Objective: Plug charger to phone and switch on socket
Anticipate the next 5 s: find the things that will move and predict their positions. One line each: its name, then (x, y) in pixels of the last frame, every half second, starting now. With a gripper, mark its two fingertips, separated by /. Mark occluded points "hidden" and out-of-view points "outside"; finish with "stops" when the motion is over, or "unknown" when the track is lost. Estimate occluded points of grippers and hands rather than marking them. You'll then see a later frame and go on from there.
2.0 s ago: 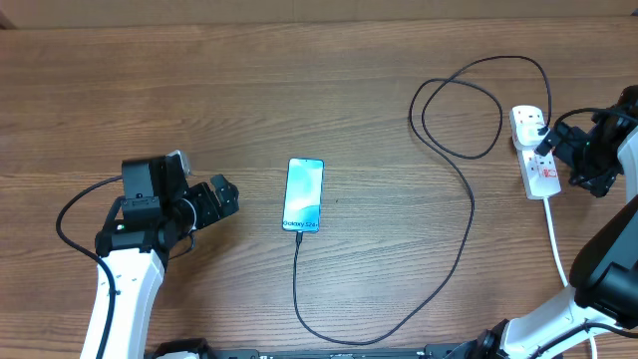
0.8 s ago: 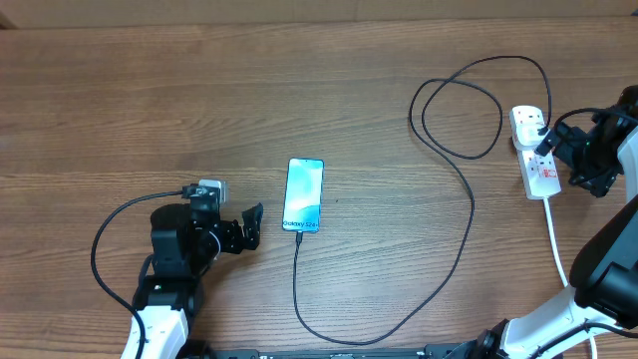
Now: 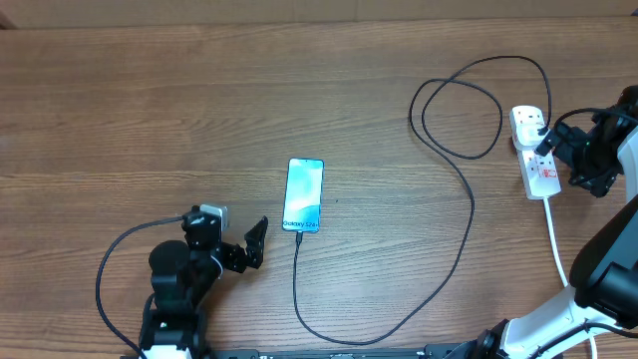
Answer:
robot's left gripper: (223, 209)/(265, 222) (211, 225)/(256, 233) (187, 212)/(238, 218) (172, 209)/(226, 213) stops

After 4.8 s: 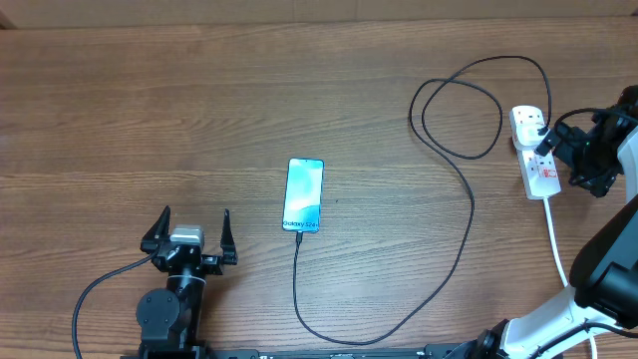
robot's right gripper: (538, 151)/(577, 180) (538, 152)/(577, 180) (538, 152)/(578, 180) (538, 152)/(577, 180) (538, 151)/(577, 180) (538, 151)/(578, 179) (558, 133)/(600, 162) (588, 105)/outside (480, 158)/(530, 172) (444, 174)/(491, 180) (425, 190)/(468, 189)

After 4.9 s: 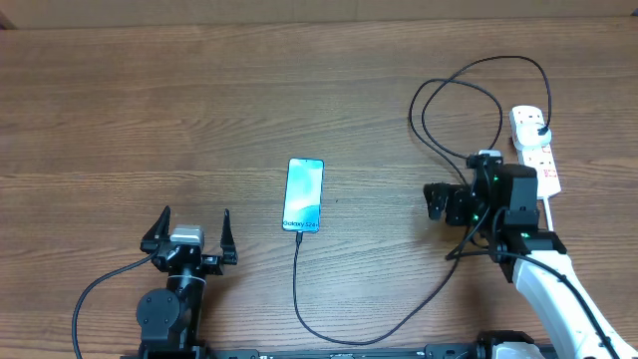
robot's right gripper: (427, 190)/(470, 189) (420, 201)/(461, 196) (419, 214)/(461, 205) (418, 218)/(460, 205) (420, 224)/(463, 209) (420, 223)/(464, 206) (422, 221)/(470, 198) stops

